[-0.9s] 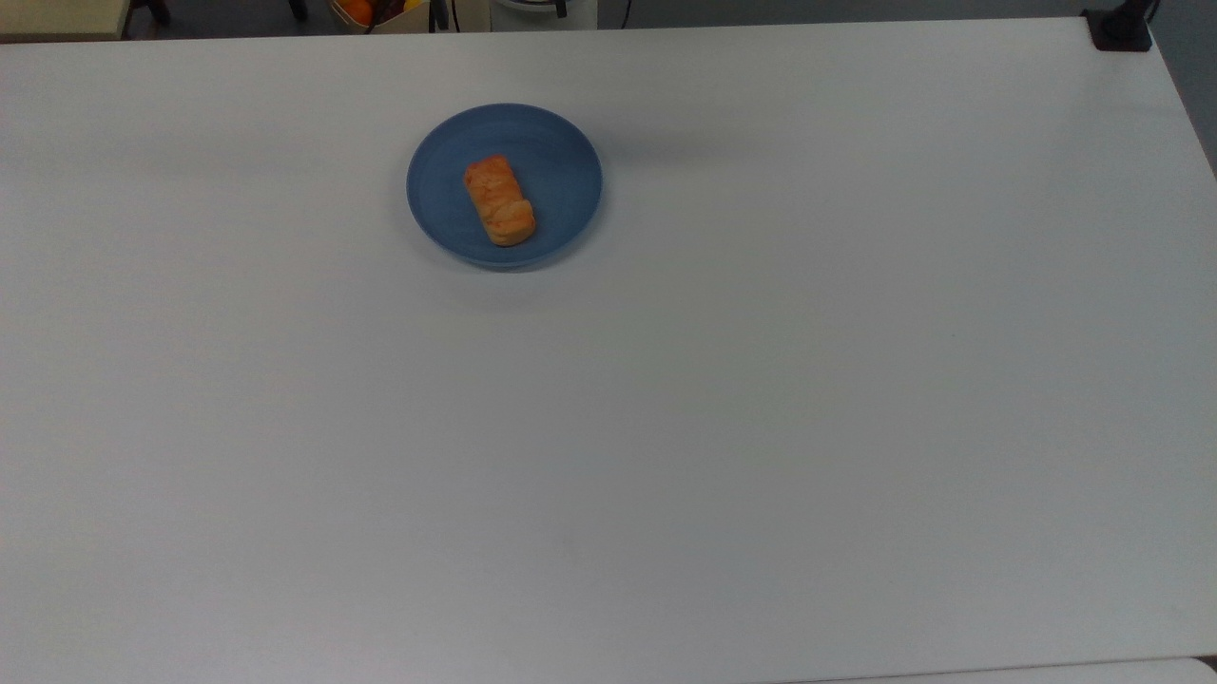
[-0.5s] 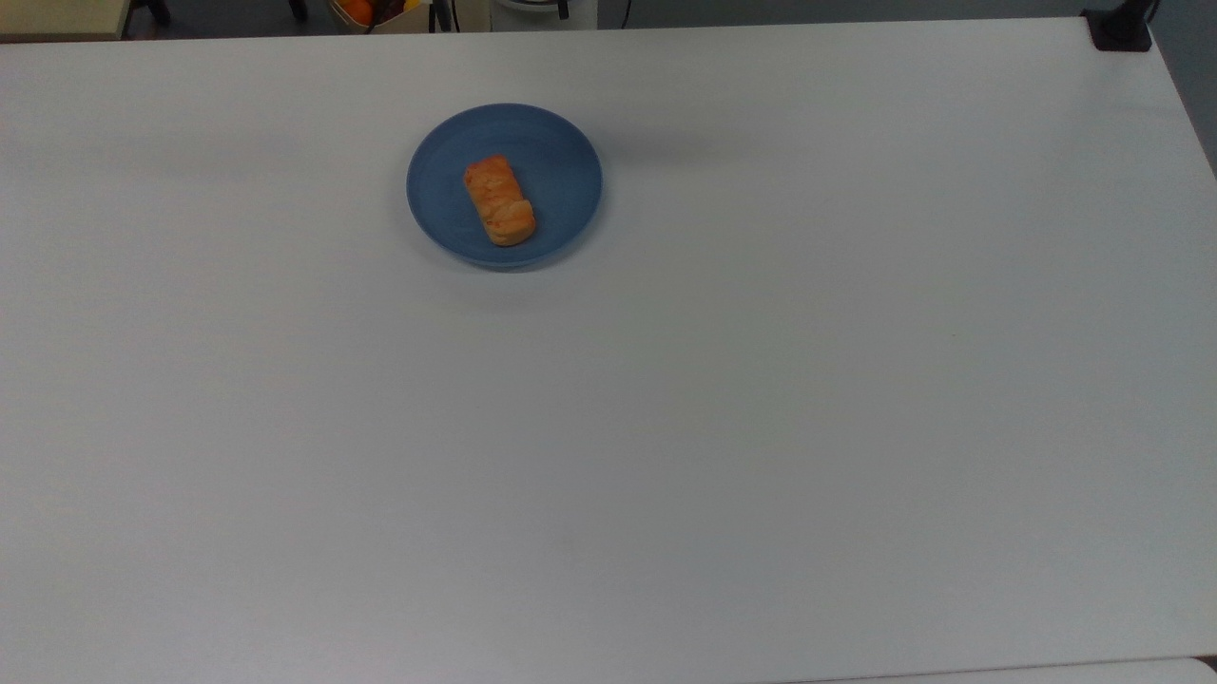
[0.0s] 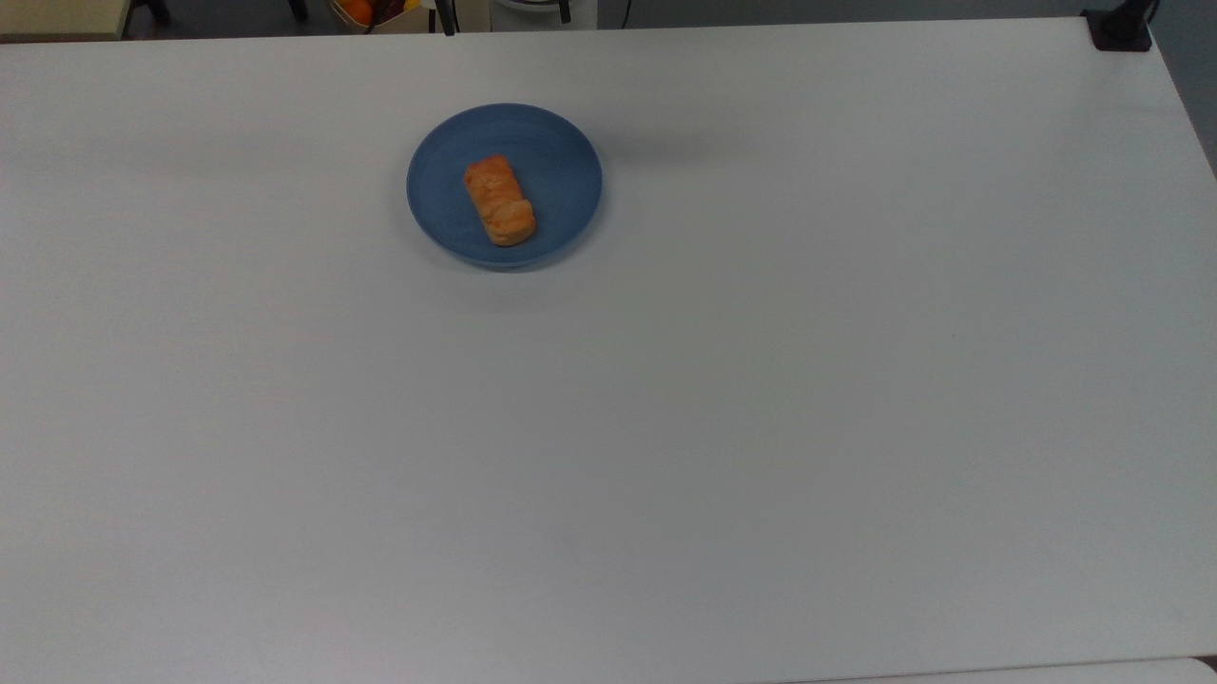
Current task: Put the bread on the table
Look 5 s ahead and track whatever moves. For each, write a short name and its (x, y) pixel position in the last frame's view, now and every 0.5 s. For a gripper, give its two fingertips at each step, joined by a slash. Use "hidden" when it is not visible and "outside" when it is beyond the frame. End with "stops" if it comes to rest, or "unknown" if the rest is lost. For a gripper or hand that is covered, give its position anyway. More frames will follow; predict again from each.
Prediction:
golden brown bread: (500, 200) (500, 200) (500, 200) (500, 200) (500, 200) (500, 199) (504, 191) (526, 132) (688, 44) (876, 7) (947, 26)
gripper: (452, 13)/(556, 4) (452, 33)/(551, 25) (433, 74)/(521, 57) (448, 146)/(527, 129) (453, 206)/(529, 191) (470, 221)/(535, 208) (491, 213)/(519, 207) (501, 145)/(534, 138) (662, 50)/(697, 43) (858, 0)/outside (946, 47)/(977, 39)

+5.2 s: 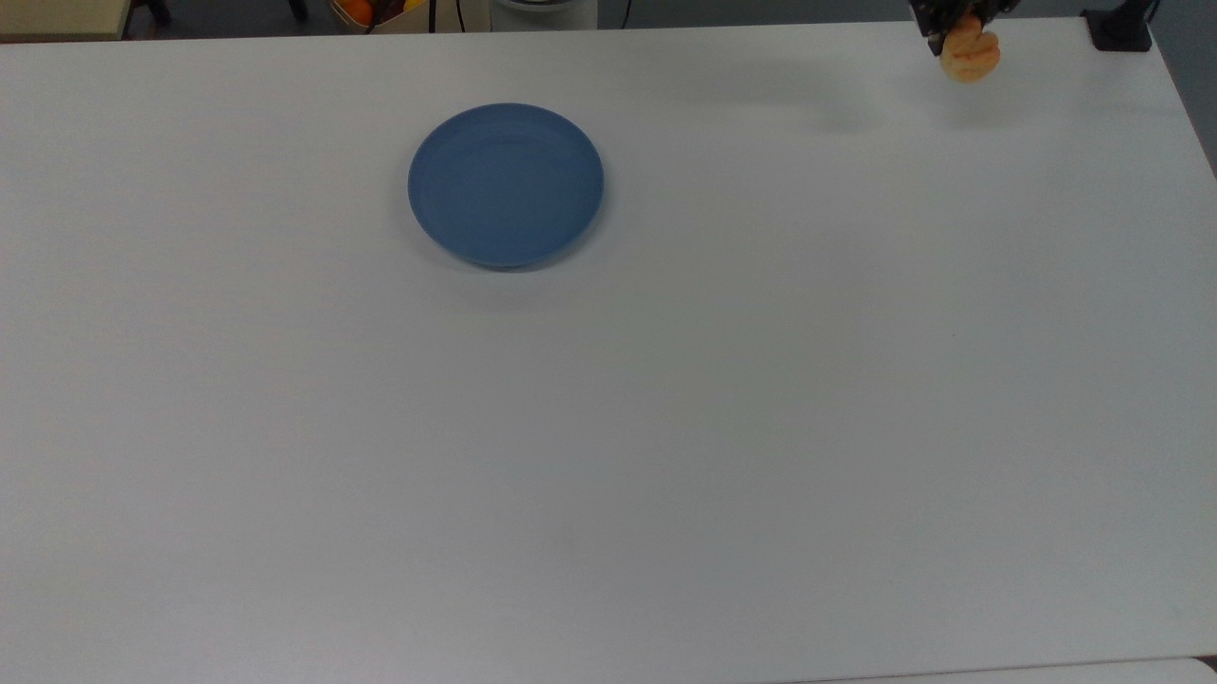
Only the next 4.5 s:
golden brown bread: (968, 38) (957, 89) (940, 113) (932, 119) stops
gripper: (948, 76)/(980, 68) (944, 128)/(974, 121) (931, 147)/(960, 143) (911, 157)/(963, 150) (900, 163)/(973, 155) (850, 141)/(933, 145) (737, 84)/(830, 96) (560, 11)/(657, 26) (465, 16)/(566, 20) (512, 39)/(614, 36)

